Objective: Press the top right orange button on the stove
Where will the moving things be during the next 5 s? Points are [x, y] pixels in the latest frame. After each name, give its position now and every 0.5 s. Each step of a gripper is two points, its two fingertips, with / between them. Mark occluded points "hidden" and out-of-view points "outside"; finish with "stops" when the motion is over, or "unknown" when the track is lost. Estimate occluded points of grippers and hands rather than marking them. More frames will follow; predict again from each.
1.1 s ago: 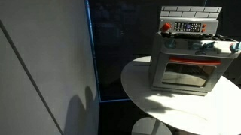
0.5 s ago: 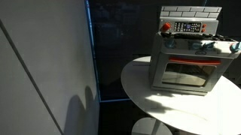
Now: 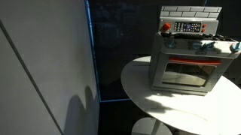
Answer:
black robot gripper: outside outside [236, 8]/[239, 7] [232, 12]/[239, 11] [227, 16]/[239, 16] [223, 20]/[239, 20] [220, 21]/[239, 21] [215, 24]/[237, 24] [211, 26]/[233, 26] [209, 26]/[231, 26] [207, 27]/[229, 27]

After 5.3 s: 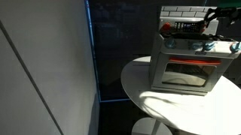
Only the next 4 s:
black robot gripper: [206, 27]/[227, 27] [205, 27]/[226, 27] [204, 27]/[225, 26] [205, 27]/[225, 26] [205, 27]/[226, 26] [207, 26]/[228, 25] [211, 22]/[233, 22] [220, 20]/[239, 19] outside

